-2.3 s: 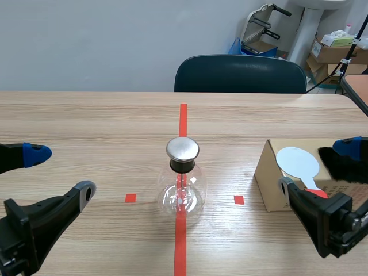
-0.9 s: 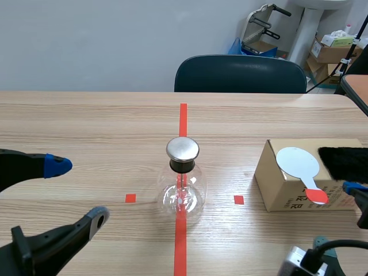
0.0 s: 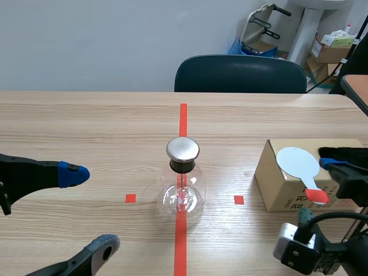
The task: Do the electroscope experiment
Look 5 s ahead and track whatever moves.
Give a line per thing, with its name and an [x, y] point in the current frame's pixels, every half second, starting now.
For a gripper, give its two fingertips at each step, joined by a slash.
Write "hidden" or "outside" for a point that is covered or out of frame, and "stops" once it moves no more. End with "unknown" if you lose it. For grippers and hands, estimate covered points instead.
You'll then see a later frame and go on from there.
robot's right gripper: [300, 206]/[323, 161] [295, 208]/[317, 164] [298, 203]/[314, 171] [302, 196]/[311, 179] [306, 187]/[307, 187] stops

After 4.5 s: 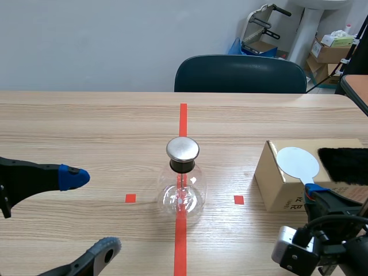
white round paddle with red handle: [301, 170] [301, 170] [301, 170] [301, 170] [302, 158] [289, 136] [269, 137] [254, 139] [255, 138] stops
robot's left gripper: [92, 187]/[118, 244] [92, 187]/[118, 244] [92, 187]/[118, 244] [92, 187]/[118, 244] [92, 187]/[118, 244] [92, 187]/[118, 244] [86, 179]/[111, 221] [115, 213]/[115, 213] [121, 211]/[121, 211] [135, 217]/[135, 217] [148, 221]/[148, 221]
robot's right gripper: [306, 187]/[307, 187] [306, 187]/[307, 187] [306, 187]/[307, 187] [306, 187]/[307, 187] [310, 179]/[311, 179] [293, 153]/[294, 153] [270, 153]/[271, 153] [257, 159]/[257, 159] stops

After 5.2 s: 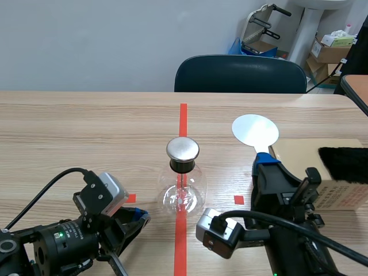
white round paddle with red handle: [258, 138] [258, 138] [258, 138] [258, 138] [258, 138] [258, 138] [257, 138] [248, 140] [224, 145] [200, 151] [202, 150]
robot's right gripper: [258, 158]/[258, 157] [258, 158]/[258, 157] [258, 158]/[258, 157] [258, 158]/[258, 157] [258, 158]/[258, 157] [258, 158]/[258, 157] [258, 158]/[258, 157] [249, 159]/[249, 158] [217, 166]/[217, 166] [200, 173]/[201, 172] [200, 173]/[201, 172]

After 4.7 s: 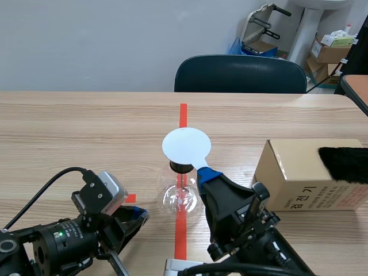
white round paddle with red handle: [190, 154] [210, 147] [237, 140] [285, 139] [277, 138] [224, 144] [197, 151] [187, 155] [214, 150] [247, 144] [281, 138]
robot's right gripper: [200, 173]/[201, 172] [201, 173]/[201, 172] [238, 160]/[238, 160] [286, 158]/[287, 157] [284, 158]/[284, 157] [230, 162]/[230, 162] [198, 175]/[198, 174] [198, 175]/[198, 174] [204, 172]/[204, 171] [251, 158]/[251, 158] [279, 157]/[279, 157]

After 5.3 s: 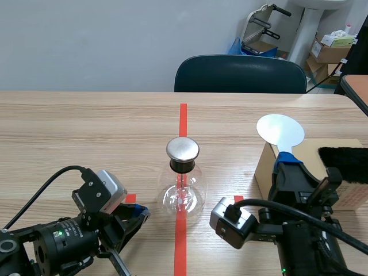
white round paddle with red handle: [282, 138] [282, 138] [280, 138] [278, 138] [282, 139] [341, 134] [363, 158] [364, 166] [364, 171] [367, 178] [367, 182]
robot's left gripper: [149, 216]/[149, 216] [149, 216]/[149, 216] [149, 216]/[149, 216] [149, 216]/[149, 216] [146, 217]/[146, 217] [133, 203]/[148, 229] [139, 198]/[156, 235] [141, 170]/[163, 205] [146, 157]/[166, 185] [150, 162]/[169, 192] [158, 172]/[177, 203]
robot's right gripper: [280, 158]/[280, 157] [280, 158]/[280, 157] [280, 158]/[280, 157] [280, 158]/[280, 157] [283, 157]/[283, 156] [360, 139]/[361, 138] outside outside outside outside outside

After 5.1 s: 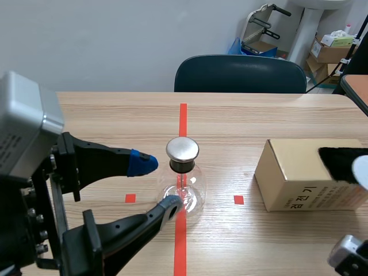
white round paddle with red handle: [367, 182] [357, 181] [346, 181] [345, 182] [367, 185] [367, 184] [363, 181] [357, 180] [355, 179] [367, 183] [340, 180]
robot's right gripper: outside [357, 203]/[358, 203] [355, 203]/[356, 202] outside outside outside [364, 203]/[364, 202] [356, 205]/[357, 204] [359, 200]/[360, 199] outside outside

